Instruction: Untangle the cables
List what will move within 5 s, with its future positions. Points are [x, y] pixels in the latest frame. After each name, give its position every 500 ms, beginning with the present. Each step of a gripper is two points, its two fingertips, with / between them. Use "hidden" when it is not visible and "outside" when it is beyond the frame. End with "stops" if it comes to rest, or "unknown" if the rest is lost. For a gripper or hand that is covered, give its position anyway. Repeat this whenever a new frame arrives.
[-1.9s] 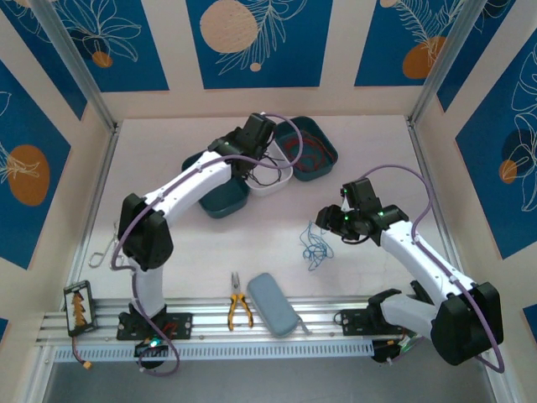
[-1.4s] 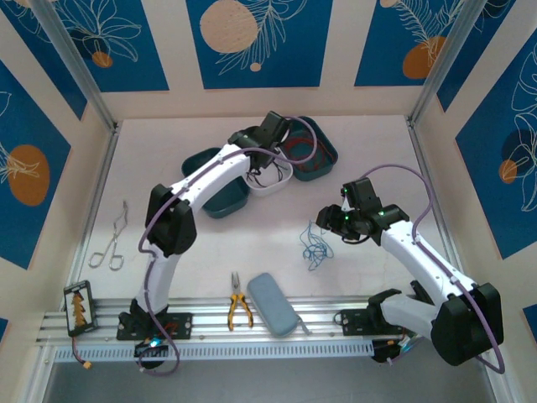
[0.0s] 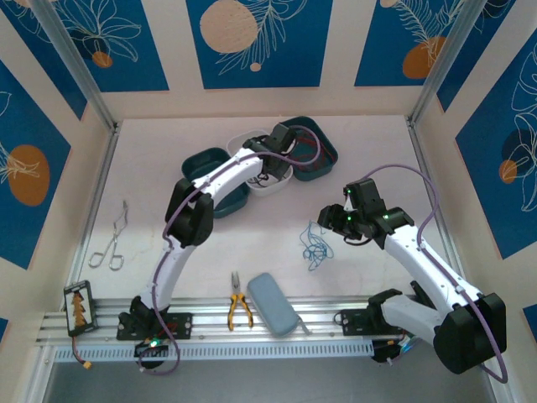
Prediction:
blue cable: [315, 246] [315, 246] [315, 246] [315, 246] [315, 246] [315, 246] [315, 246] [315, 248] [295, 230] [286, 217] [280, 210]
blue cable: [318, 250] [318, 250] [318, 250] [318, 250] [318, 250] [318, 250] [318, 250] [315, 251] [294, 234] [286, 227] [282, 222]
robot's left gripper: [273, 165]/[273, 165] [266, 163]/[266, 163] [266, 167]/[275, 170] [259, 146]/[279, 153] [234, 148]/[264, 157] [195, 174]/[227, 176] [193, 199]/[223, 199] [205, 201]/[233, 201] [220, 199]/[245, 201] [238, 203]/[254, 206] [258, 215]/[267, 221]
robot's right gripper: [323, 220]/[336, 225] [323, 220]/[336, 225] [323, 220]/[336, 225] [324, 219]/[338, 224] [322, 221]/[335, 225] [307, 223]/[316, 224] [310, 230]/[315, 230] [310, 228]/[310, 228] [300, 209]/[301, 209] [288, 195]/[288, 195] [284, 191]/[284, 191]

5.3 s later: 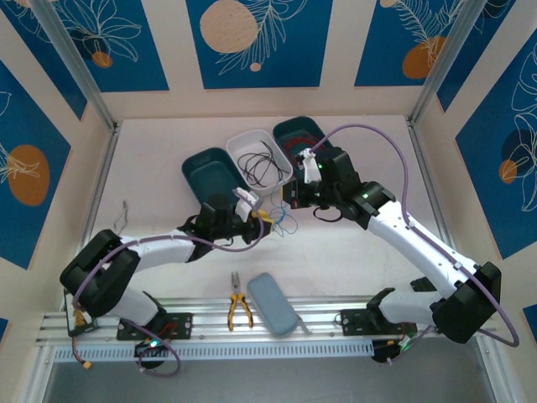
blue cable: [279, 209] [279, 208] [280, 209] [283, 210] [292, 208] [313, 206] [336, 211] [365, 208] [346, 209] [321, 206] [306, 196]
blue cable: [281, 222] [281, 220] [278, 222] [279, 220] [278, 218] [280, 215] [279, 216] [258, 222] [259, 225] [257, 228] [256, 228]
robot's left gripper: [267, 216]/[273, 222] [271, 208]/[276, 213] [273, 209]/[277, 213] [275, 212]/[275, 212] [265, 208]/[265, 209] [257, 210]/[257, 210] [246, 212]/[246, 212] [243, 212]/[243, 212] [252, 215]/[254, 216] [255, 212]/[267, 222] [264, 204]/[277, 215]
robot's right gripper: [283, 192]/[284, 191] [282, 191]/[282, 191] [282, 190]/[283, 190] [283, 187]/[284, 187] [319, 184]/[320, 184] [350, 193]/[350, 193] [375, 199]/[375, 199] [385, 201]/[385, 202] [359, 192]/[360, 192] [343, 184]/[343, 184] [324, 177]/[324, 177]

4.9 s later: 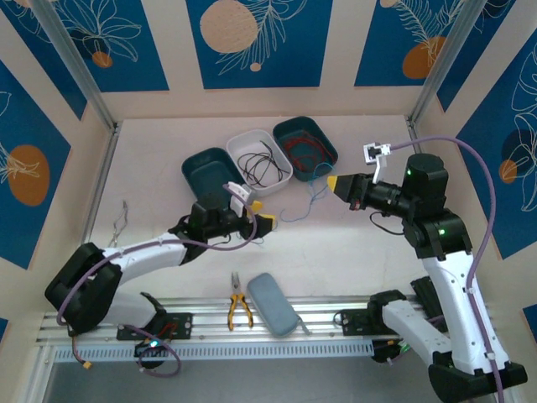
blue cable: [308, 195] [297, 199] [291, 198] [285, 195] [280, 191] [273, 187] [260, 179] [235, 173] [220, 165] [209, 160] [199, 156]
robot's left gripper: [262, 206]/[275, 217] [271, 200]/[282, 210] [275, 194]/[286, 200] [279, 199]/[288, 201] [283, 201]/[289, 202] [277, 201]/[277, 201] [232, 186]/[232, 186] [205, 165]/[205, 165] [185, 139]/[185, 139] [179, 123]/[179, 123] [180, 119]/[180, 119]
robot's right gripper: [329, 179]/[330, 179] [306, 177]/[306, 177] [297, 177]/[297, 177] [293, 169]/[293, 169] [287, 167]/[287, 167] [296, 161]/[296, 161] [305, 163]/[306, 163] [260, 163]/[260, 163] [248, 177]/[250, 177] [241, 185]/[249, 184] [249, 181]/[262, 178]

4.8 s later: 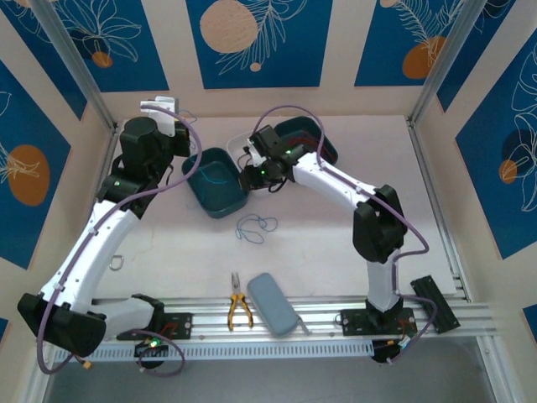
blue cable: [202, 158] [200, 152] [211, 147] [211, 163] [215, 176] [216, 181] stops
robot's left gripper: [178, 119]/[178, 119] [177, 104]/[177, 104] [187, 100]/[187, 100] [194, 138]/[194, 138] [206, 169]/[207, 169] [205, 173]/[222, 174] [203, 165]/[229, 166] [220, 226]/[238, 227] [231, 230]/[241, 229] [231, 233]/[240, 233] [232, 234]/[239, 234]
robot's right gripper: [246, 184]/[256, 182] [267, 184]/[284, 181] [283, 189]/[313, 188] [291, 188]/[320, 190] [300, 183]/[329, 185] [323, 175]/[351, 179] [333, 177]/[360, 184] [331, 184]/[358, 193] [289, 208]/[302, 209] [267, 217]/[275, 218] [261, 221]/[267, 221]

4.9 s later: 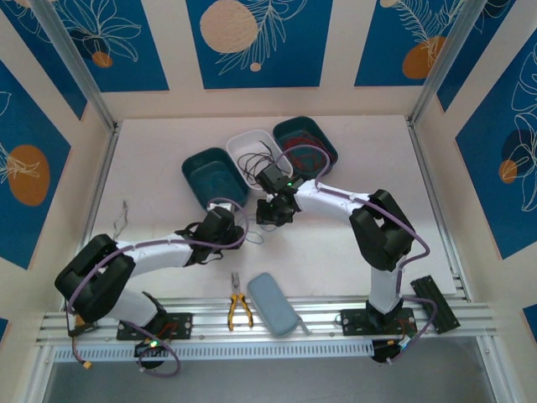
blue cable: [256, 228] [250, 233] [245, 238] [236, 232] [216, 199] [216, 157] [212, 152] [214, 162] [214, 173] [213, 178] [213, 180]
robot's left gripper: [232, 234]/[239, 233] [233, 234]/[238, 234] [226, 228]/[226, 228] [206, 219]/[206, 219] [201, 184]/[201, 184] [187, 129]/[187, 129] [188, 117]/[188, 117] [192, 137]/[193, 137] [198, 161]/[198, 161] [206, 165]/[206, 165] [196, 163]/[221, 164]
robot's right gripper: [263, 222]/[269, 222] [262, 224]/[266, 224] [282, 214]/[283, 214] [318, 194]/[318, 194] [334, 193]/[338, 194] [327, 192]/[343, 196] [325, 189]/[355, 198] [327, 189]/[357, 199] [327, 190]/[356, 200] stops

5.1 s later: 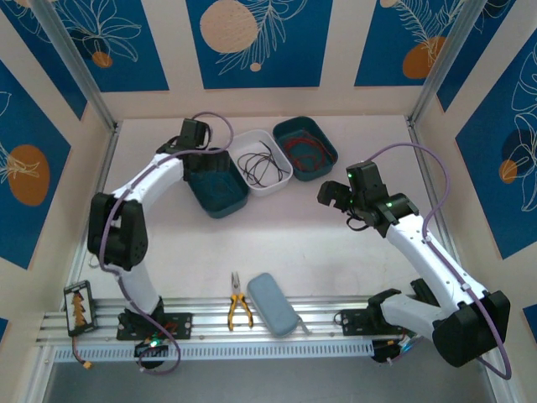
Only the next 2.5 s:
robot's left gripper: [194, 161]/[221, 161] [166, 160]/[199, 160] [147, 201]/[180, 197] [147, 207]/[178, 205] [155, 195]/[184, 195] [162, 190]/[190, 193]
robot's right gripper: [327, 194]/[357, 204] [337, 194]/[367, 204] [343, 198]/[374, 204] [346, 191]/[375, 194] [340, 192]/[366, 192] [339, 189]/[365, 188]

